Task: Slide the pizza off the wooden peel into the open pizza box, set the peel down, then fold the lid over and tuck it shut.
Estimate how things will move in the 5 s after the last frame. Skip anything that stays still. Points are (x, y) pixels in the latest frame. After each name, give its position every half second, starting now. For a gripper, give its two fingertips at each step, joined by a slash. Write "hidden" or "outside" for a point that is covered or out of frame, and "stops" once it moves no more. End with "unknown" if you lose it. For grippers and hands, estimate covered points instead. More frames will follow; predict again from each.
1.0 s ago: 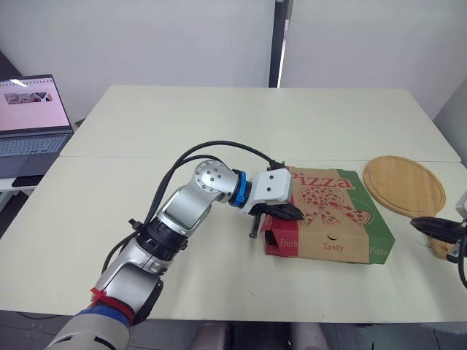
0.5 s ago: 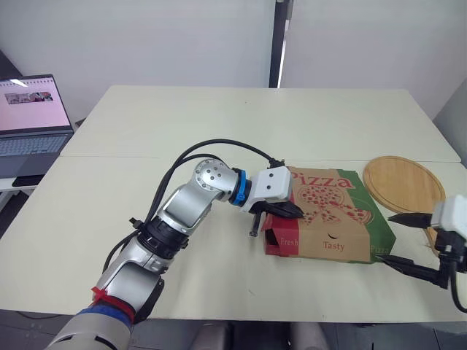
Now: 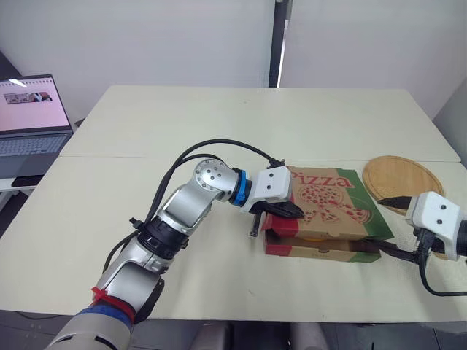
left gripper: (304, 217)/(304, 214) (303, 224)/(303, 221) (302, 226)/(302, 223) (303, 218)/(303, 215) (256, 215)/(256, 212) (276, 205)/(276, 202) (291, 207)/(291, 205) (299, 213)/(299, 211) (304, 218)/(305, 215) (309, 228)/(310, 225) (312, 233)/(313, 230)
right gripper: (360, 240)/(377, 202) (359, 245)/(377, 208) (349, 240)/(362, 212) (324, 220)/(327, 213) (310, 215)/(310, 212) (308, 215)/(309, 212) (324, 230)/(327, 214) (344, 248)/(349, 216) (350, 248)/(358, 210) (349, 247)/(357, 210) (335, 238)/(344, 211)

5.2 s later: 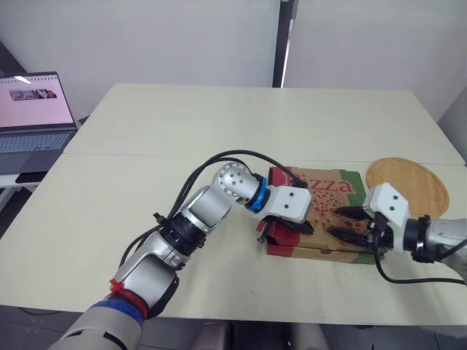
left gripper: (313, 233)/(314, 230) (298, 210)/(298, 207) (271, 209)/(271, 206) (265, 216)/(265, 213) (276, 218)/(276, 215) (288, 220)/(288, 217) (258, 219)/(258, 216) (286, 219)/(286, 216) (288, 217)/(288, 214) (288, 218)/(288, 215) (271, 205)/(271, 202)
right gripper: (326, 230)/(335, 211) (319, 226)/(322, 219) (316, 224)/(317, 222) (316, 225)/(317, 223) (317, 225)/(318, 223) (317, 226)/(318, 224) (314, 229)/(314, 226) (314, 229)/(314, 226) (320, 226)/(321, 223) (320, 224)/(321, 221) (322, 218)/(323, 216)

